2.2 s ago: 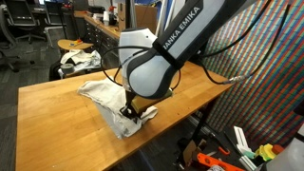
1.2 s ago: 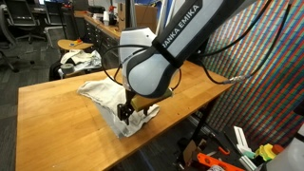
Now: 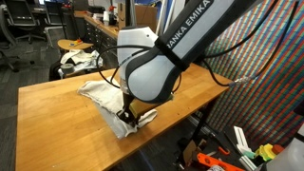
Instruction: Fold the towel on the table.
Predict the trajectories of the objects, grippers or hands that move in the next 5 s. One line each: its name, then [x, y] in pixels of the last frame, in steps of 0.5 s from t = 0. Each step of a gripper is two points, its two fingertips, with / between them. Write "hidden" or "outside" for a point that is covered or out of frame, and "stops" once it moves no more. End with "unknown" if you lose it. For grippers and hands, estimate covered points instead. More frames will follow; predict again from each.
gripper: [136, 124]/[133, 126] [134, 122]/[130, 124] [138, 117]/[135, 118] [142, 116]/[138, 118] [140, 113]/[137, 114] [138, 116]/[135, 118] [137, 124]/[133, 126] [142, 119]/[132, 123] [151, 109]/[133, 115] [150, 109]/[133, 113] [154, 107]/[139, 113]

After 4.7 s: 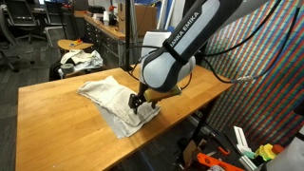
gripper: [152, 108]/[136, 113] [156, 107]/[140, 113] [157, 105]/[143, 111] [152, 97]/[136, 102] [128, 80]/[109, 78] [119, 74]/[102, 72] [122, 75]/[107, 76] [114, 75]/[101, 72] [111, 78]/[100, 74] [116, 81]/[106, 77] [121, 84]/[112, 81]

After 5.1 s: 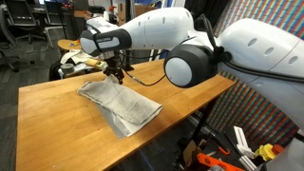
gripper: [122, 84]/[112, 81] [125, 83]/[116, 80] [122, 81]/[112, 77] [116, 81]/[106, 77] [119, 85]/[109, 82] [120, 85]/[110, 82] [124, 83]/[115, 81] [126, 84]/[117, 81] [131, 83]/[121, 82] [134, 82]/[124, 81] [134, 81]/[125, 80]

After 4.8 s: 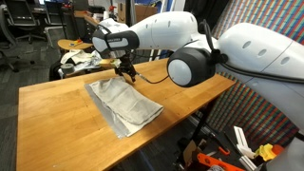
gripper: [135, 81]/[125, 80] [131, 79]/[121, 77] [125, 72]/[114, 68] [130, 69]/[119, 65] [137, 63]/[125, 60] [148, 62]/[135, 60] [150, 62]/[137, 60] [150, 62]/[137, 61] [150, 62]/[137, 61] [142, 64]/[129, 61] [134, 63]/[120, 62]

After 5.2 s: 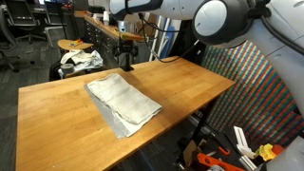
gripper: [133, 63]/[119, 64] [130, 68]/[117, 73] [127, 78]/[112, 83] [119, 83]/[101, 84] [122, 86]/[106, 91] [127, 88]/[112, 95] [128, 91]/[113, 98] [129, 95]/[114, 101] [132, 96]/[118, 101] [137, 98]/[123, 102] [137, 96]/[122, 100]

